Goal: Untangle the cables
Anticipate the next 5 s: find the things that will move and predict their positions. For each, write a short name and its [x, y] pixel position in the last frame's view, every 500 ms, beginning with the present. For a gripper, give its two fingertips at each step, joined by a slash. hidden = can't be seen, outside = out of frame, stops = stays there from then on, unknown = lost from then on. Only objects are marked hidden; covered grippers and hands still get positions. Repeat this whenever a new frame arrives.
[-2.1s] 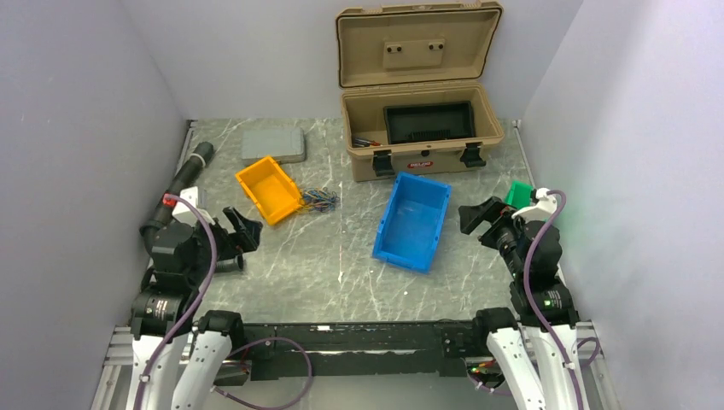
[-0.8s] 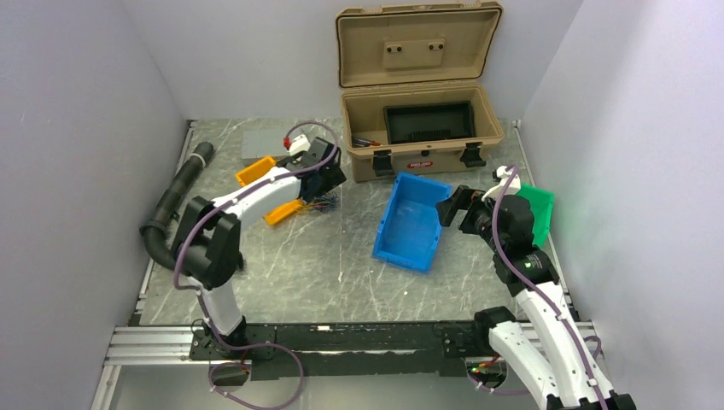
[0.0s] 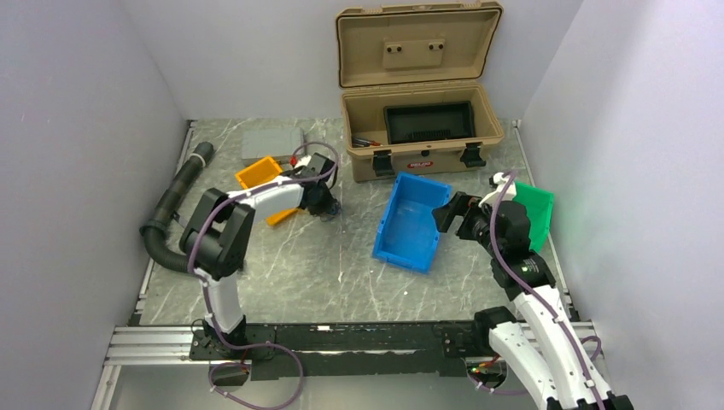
tangled bundle of colored cables: [324, 206] [324, 213] [317, 220] [321, 229] [337, 230] [353, 227] [358, 235] [355, 241] [354, 242] stops
blue plastic bin: [412, 222] [412, 222] [412, 222] [426, 220] [436, 219] stops
robot's left gripper: [328, 210]/[328, 210] [337, 219]/[337, 219] [315, 228]/[315, 228] [318, 242]/[318, 242] [337, 240]/[337, 240] [324, 233]/[331, 234] [315, 227]/[335, 231] [343, 233]/[356, 235] [326, 229]/[326, 229] [328, 231]/[328, 231] [341, 237]/[341, 237]
robot's right gripper: [434, 211]/[463, 215] [385, 229]/[411, 224] [341, 225]/[370, 223] [371, 209]/[401, 214] [340, 242]/[357, 231] [355, 230]/[356, 230] [363, 232]/[364, 232] [360, 235]/[360, 235] [397, 219]/[397, 219] [379, 232]/[402, 225] [354, 253]/[363, 239]

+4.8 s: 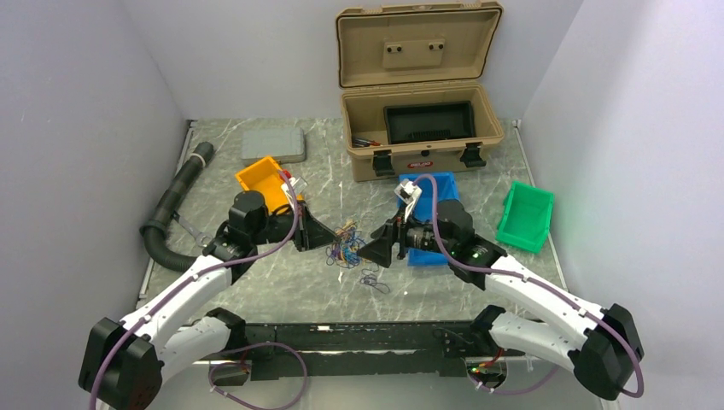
tangled bundle of colored cables: [350, 248] [351, 236] [340, 229] [340, 242] [370, 234] [399, 225] [392, 227] [359, 236] [352, 236] [328, 233] [324, 235]
robot's left gripper: [339, 237]/[339, 237] [337, 224]/[337, 224] [287, 225]/[287, 225] [319, 224]/[319, 224] [334, 230]/[334, 231] [279, 213]/[280, 213] [284, 212]/[296, 214] [325, 214]/[341, 233] [349, 220]/[349, 220] [290, 207]/[290, 207] [300, 213]/[300, 213]
robot's right gripper: [357, 251]/[370, 235] [368, 230]/[368, 230] [435, 212]/[435, 213] [359, 246]/[376, 231] [341, 242]/[342, 241] [424, 209]/[425, 209] [406, 213]/[406, 213] [362, 213]/[362, 213] [352, 213]/[352, 213] [428, 201]/[429, 201] [390, 214]/[413, 208]

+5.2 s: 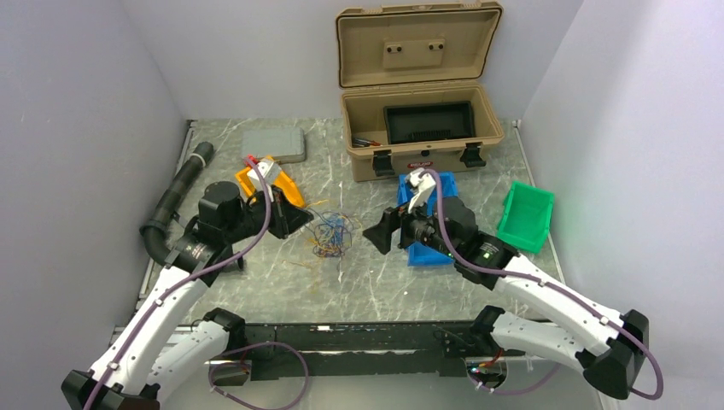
tangled bundle of colored cables: [329, 237] [332, 243] [332, 241] [331, 239] [324, 244] [323, 251] [334, 236] [364, 227] [377, 239] [370, 240] [369, 241]
robot's left gripper: [312, 215]/[312, 215] [323, 216]/[323, 216] [292, 193]/[292, 193] [255, 199]/[255, 199] [308, 207]/[308, 207] [315, 214]/[315, 214] [295, 186]/[295, 186] [267, 196]/[267, 196] [287, 203]/[315, 215] [329, 204]/[350, 221] [348, 214]/[348, 214]
robot's right gripper: [364, 231]/[388, 217] [340, 253]/[354, 231] [379, 216]/[380, 216] [443, 212]/[443, 212] [363, 242]/[384, 228] [339, 253]/[353, 231] [351, 225]/[351, 225] [411, 213]/[411, 213] [393, 207]/[393, 206] [378, 209]/[378, 209] [380, 209]/[381, 209]

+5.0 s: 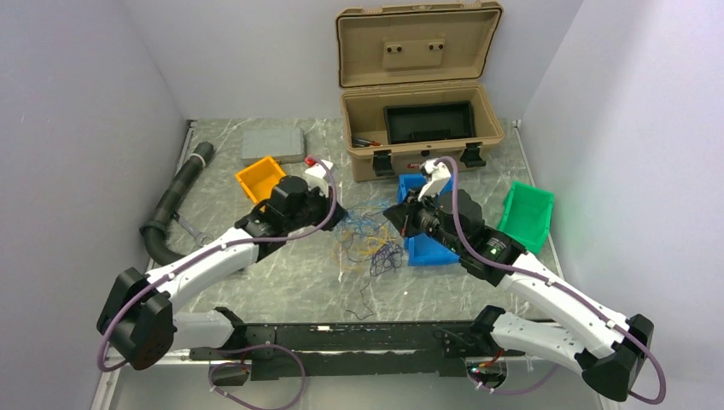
tangled bundle of colored cables: [369, 241] [378, 238] [376, 232] [369, 205] [360, 175] [356, 184] [352, 202] [343, 225] [342, 242] stops
robot's left gripper: [345, 212]/[345, 212] [282, 211]/[282, 211] [317, 216]/[336, 223] [323, 215]/[343, 222] [327, 230]/[345, 237] [344, 204]/[359, 207] [350, 244]/[350, 244] [336, 261]/[336, 261] [339, 256]/[339, 256] [335, 254]/[335, 254] [332, 254]/[332, 254]
robot's right gripper: [387, 209]/[387, 209] [459, 203]/[460, 203] [403, 196]/[404, 196] [388, 132]/[388, 132] [375, 100]/[376, 100] [358, 110]/[359, 110] [357, 115]/[358, 115] [306, 141]/[334, 136] [371, 220]/[394, 213] [363, 253]/[379, 248] [360, 259]/[376, 255]

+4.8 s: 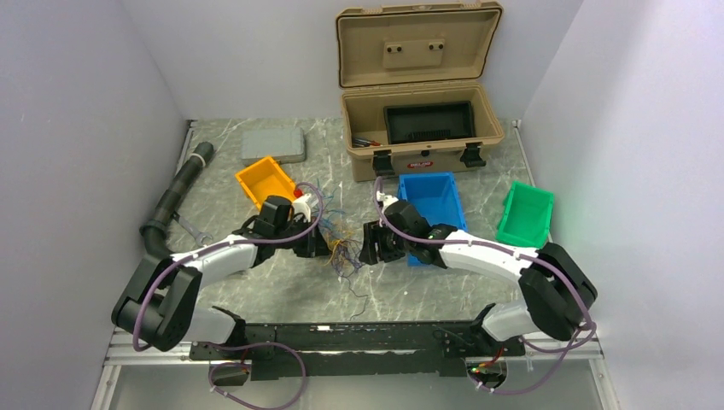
tangled bundle of colored cables: [339, 242] [335, 238] [330, 233] [336, 228] [342, 228] [350, 230] [351, 231] [352, 232] [348, 232] [344, 232] [332, 227]
robot's left gripper: [333, 253]/[333, 253] [330, 257]/[330, 257] [320, 249]/[320, 249] [313, 247]/[313, 247] [300, 251]/[311, 250] [304, 229]/[321, 234] [341, 213]/[358, 228] [368, 204]/[382, 221] [379, 208]/[379, 208] [325, 231]/[325, 231] [268, 219]/[268, 219]
robot's right gripper: [360, 258]/[376, 254] [361, 262]/[371, 259] [386, 235]/[387, 235] [443, 192]/[443, 192] [446, 187]/[446, 187] [408, 192]/[408, 191] [405, 184]/[406, 184] [404, 182]/[404, 182] [434, 176]/[434, 176] [497, 179]/[498, 179] [511, 189]/[511, 189]

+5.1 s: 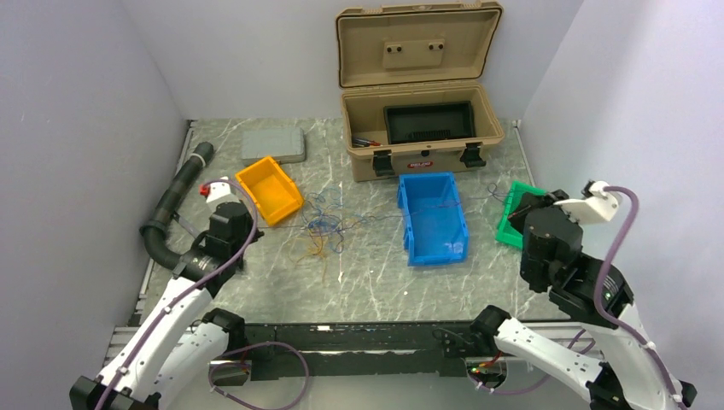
tangled bundle of colored cables: [328, 225] [333, 233] [341, 236] [350, 239] [351, 241] [349, 242] [348, 242] [348, 241] [348, 240] [352, 238] [358, 238]
robot's left gripper: [251, 221]/[251, 221] [258, 224]/[276, 221] [305, 215]/[331, 226] [368, 212]/[383, 229] [378, 240]/[378, 240] [385, 223]/[385, 223] [394, 215]/[394, 215] [397, 220]/[397, 220] [397, 218]/[401, 223] [348, 208]/[366, 225] [345, 226]/[362, 241]
robot's right gripper: [528, 193]/[528, 193] [476, 189]/[476, 189] [421, 152]/[421, 152] [413, 127]/[414, 127] [432, 119]/[432, 120] [420, 188]/[435, 189] [409, 228]/[432, 224] [383, 242]/[399, 233] [383, 227]/[384, 227] [393, 214]/[394, 214] [401, 201]/[402, 201]

